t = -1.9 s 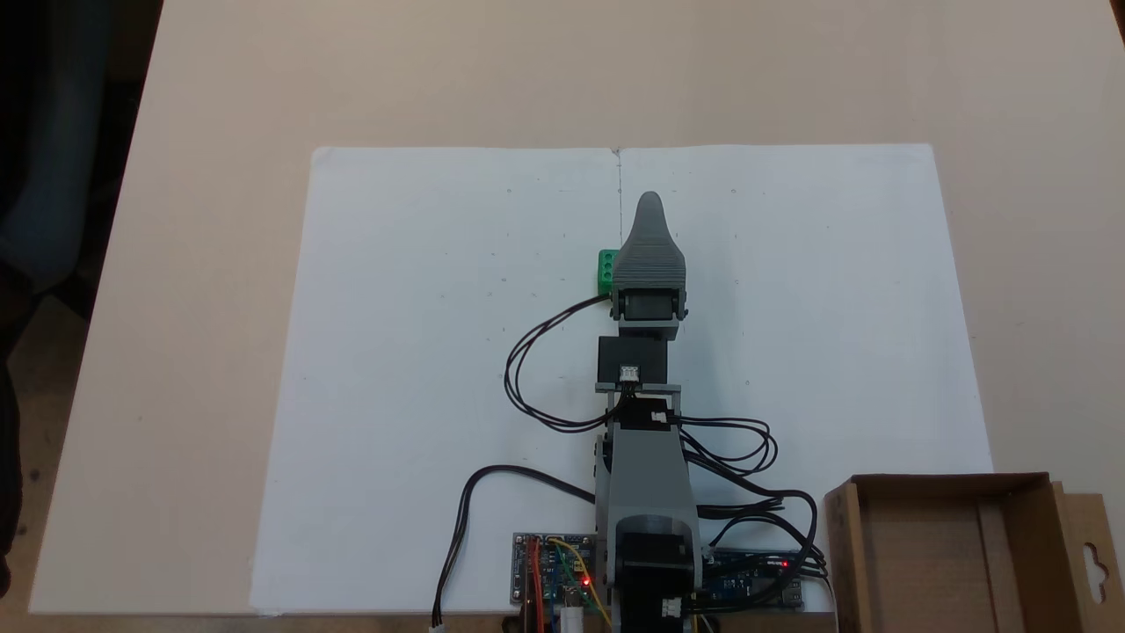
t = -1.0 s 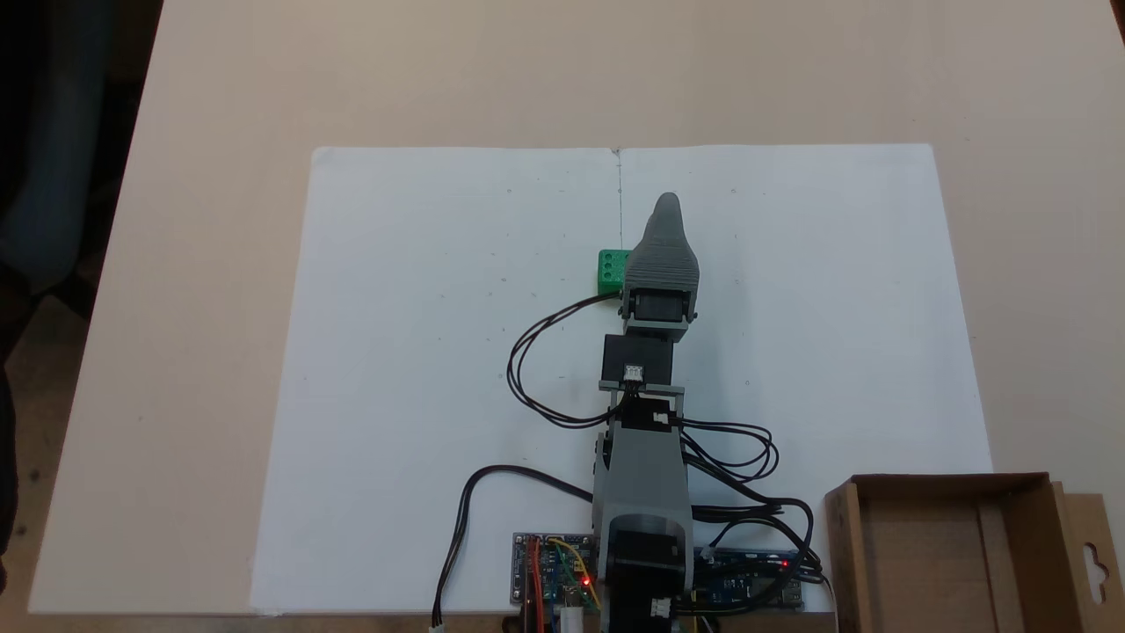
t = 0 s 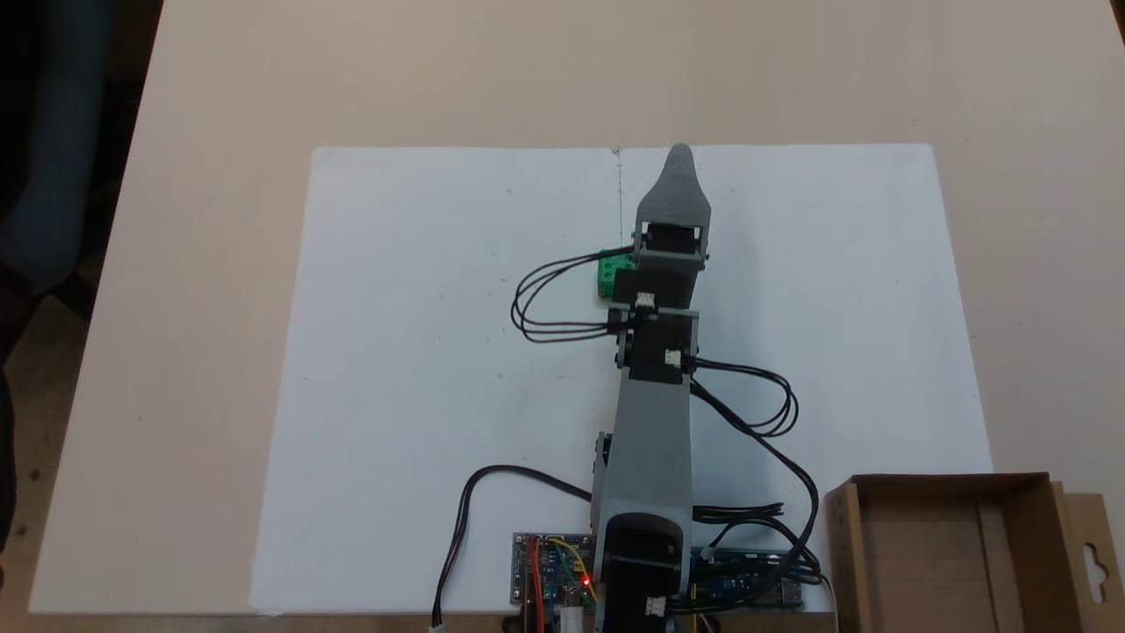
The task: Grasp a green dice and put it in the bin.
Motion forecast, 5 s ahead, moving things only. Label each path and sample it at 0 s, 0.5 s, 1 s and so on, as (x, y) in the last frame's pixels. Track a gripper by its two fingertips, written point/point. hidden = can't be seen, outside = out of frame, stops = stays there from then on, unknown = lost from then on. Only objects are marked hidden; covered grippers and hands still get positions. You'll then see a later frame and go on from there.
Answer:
gripper: (681, 108)/(673, 142) (649, 82)/(648, 144) (631, 165)/(633, 229) (628, 142)/(630, 204) (611, 153)/(617, 213) (603, 154)/(610, 212) (604, 160)/(611, 216) (604, 172)/(611, 226) (605, 181)/(610, 221) (662, 148)/(661, 178) (893, 98)/(875, 131)

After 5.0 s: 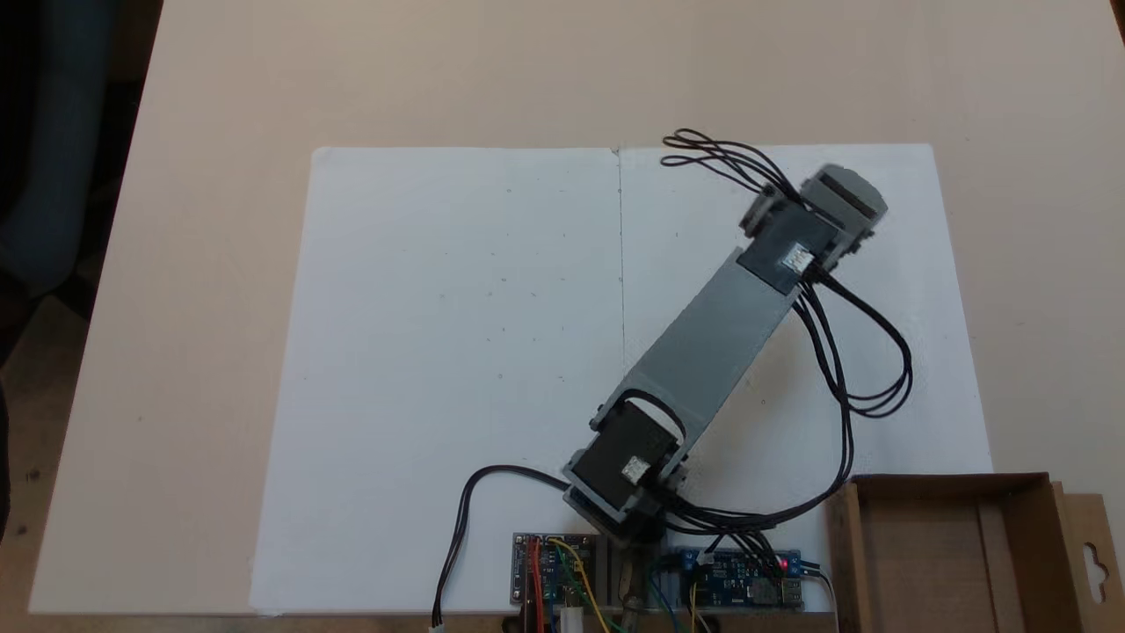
gripper: (893, 98)/(875, 131) outside/(1113, 358) outside outside/(1110, 568) outside outside/(946, 25) outside/(701, 9) (654, 118)/(655, 160) (649, 190)/(645, 221) (652, 198)/(648, 214) (653, 210)/(650, 208)

